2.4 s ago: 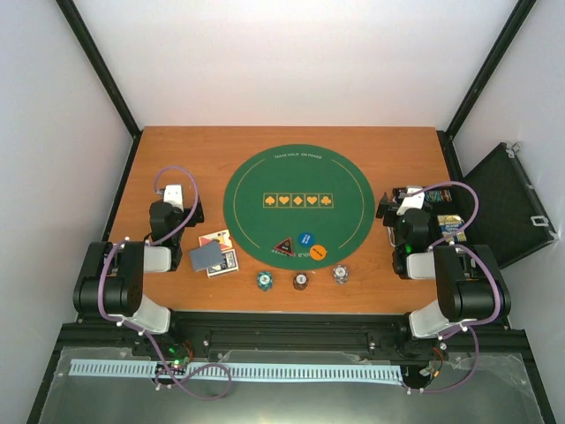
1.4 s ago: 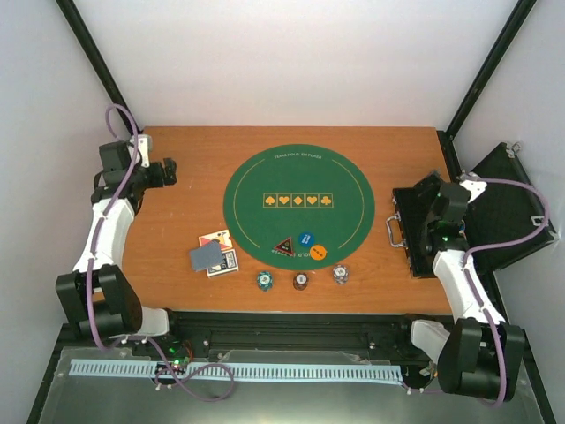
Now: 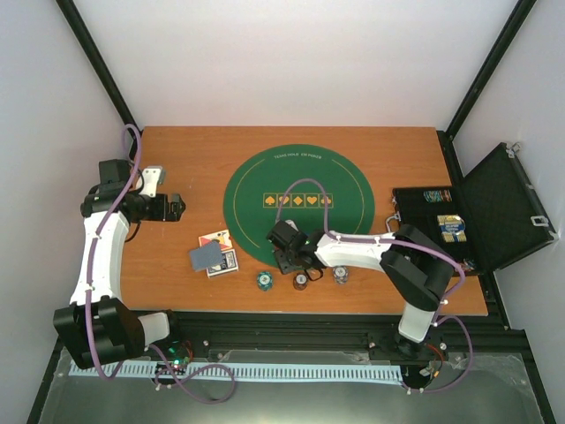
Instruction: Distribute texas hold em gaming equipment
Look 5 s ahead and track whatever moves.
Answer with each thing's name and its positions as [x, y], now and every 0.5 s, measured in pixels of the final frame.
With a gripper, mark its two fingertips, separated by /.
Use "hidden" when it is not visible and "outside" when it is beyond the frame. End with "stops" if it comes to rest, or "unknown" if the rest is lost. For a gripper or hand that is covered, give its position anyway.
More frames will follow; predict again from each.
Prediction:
black and red triangular all-in marker: hidden [282, 248] [265, 230] [251, 213] [248, 209] stops
blue small blind button: hidden hidden [305, 239] [305, 239] hidden hidden hidden hidden hidden [295, 177] [295, 177]
robot's left gripper: [153, 205]/[184, 206] [156, 207]/[187, 208] [160, 209]/[190, 212] [166, 211]/[194, 214] [170, 215]/[196, 219] [170, 216]/[197, 219] [170, 216]/[196, 219] [170, 216]/[197, 220] [172, 219]/[198, 223] stops
robot's right gripper: [281, 261]/[298, 253] [281, 255]/[294, 249] [262, 232]/[273, 226] [243, 217]/[256, 210] [277, 224]/[297, 216] [296, 248]/[314, 241] [302, 243]/[315, 239] [301, 214]/[309, 212] [292, 184]/[301, 182] [295, 209]/[315, 203] [304, 252]/[324, 244]

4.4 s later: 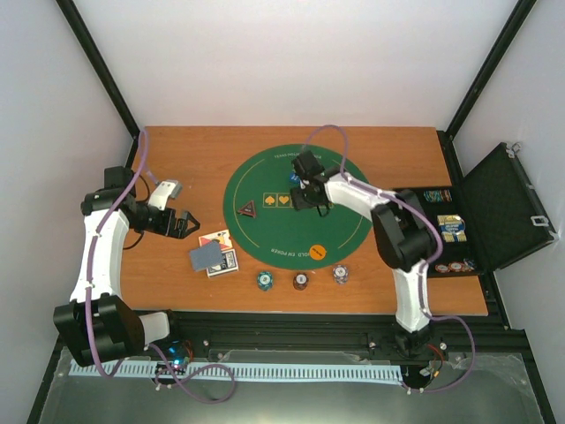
orange big blind button: [318, 253] hidden hidden hidden hidden [331, 247] stops
robot's left gripper: [173, 220]/[198, 226] [175, 220]/[199, 227] [175, 220]/[199, 227] [173, 220]/[199, 227] [172, 220]/[198, 227] [170, 220]/[196, 228] [169, 220]/[195, 227] [168, 218]/[195, 226] [167, 218]/[194, 226] [165, 217]/[193, 225] [163, 212]/[191, 220]
robot's right gripper: [295, 203]/[314, 198] [303, 253]/[323, 245] [309, 253]/[327, 246] [320, 249]/[336, 244] [312, 238]/[335, 230] [248, 269]/[274, 251] [252, 283]/[272, 268] [256, 283]/[269, 273] [256, 279]/[267, 270] [249, 244]/[261, 237] [252, 235]/[263, 229]

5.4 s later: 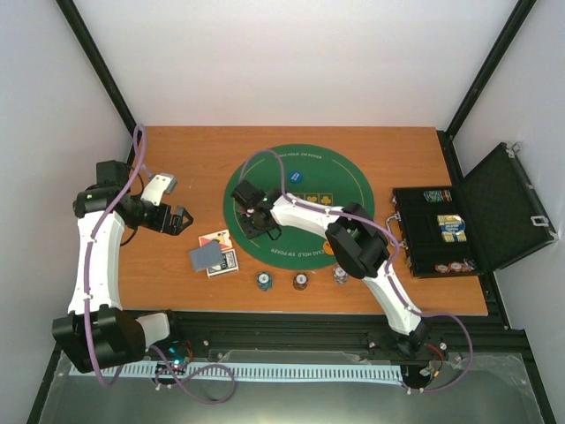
robot's right gripper: [249, 231]/[260, 226] [247, 230]/[267, 220] [246, 270]/[269, 253] [251, 280]/[271, 266] [253, 280]/[268, 270] [257, 279]/[268, 272] [252, 265]/[263, 257] [293, 192]/[305, 189] [299, 186]/[310, 184] [294, 184]/[305, 182] [293, 177]/[304, 175]

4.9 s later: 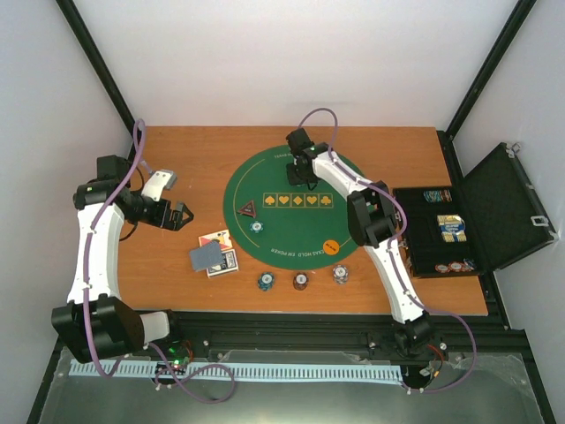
robot's right gripper: [293, 181]/[304, 179] [293, 175]/[304, 174] [295, 185]/[306, 184] [292, 181]/[304, 179] [290, 179]/[310, 175] [255, 262]/[279, 247] [251, 284]/[272, 269] [256, 286]/[271, 275] [257, 284]/[269, 276] [255, 275]/[266, 268] [297, 245]/[310, 241]

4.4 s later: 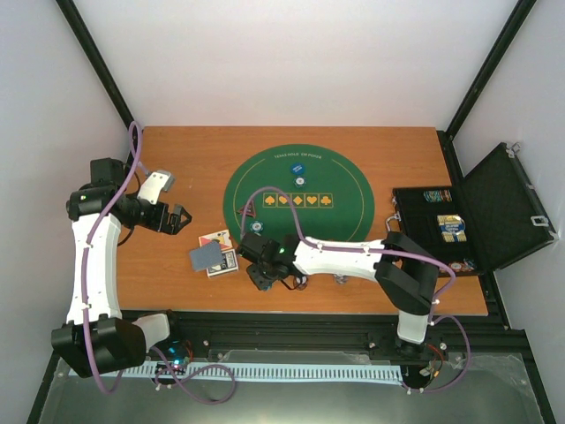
robot's right gripper: [255, 277]/[266, 269] [294, 246]/[306, 241] [311, 239]/[323, 236] [310, 238]/[322, 235] [309, 237]/[327, 232] [303, 229]/[329, 220] [285, 273]/[311, 259] [289, 281]/[307, 271] stops

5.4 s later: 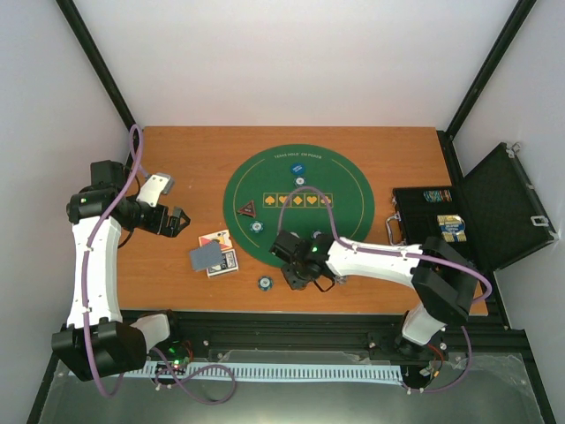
robot's right gripper: [291, 276]/[303, 270] [263, 228]/[275, 222] [262, 212]/[273, 207] [259, 215]/[269, 210] [254, 210]/[271, 203] [270, 220]/[292, 210] [289, 280]/[314, 268] [286, 281]/[306, 271] [291, 279]/[305, 272] [293, 278]/[304, 273] [291, 273]/[302, 267]

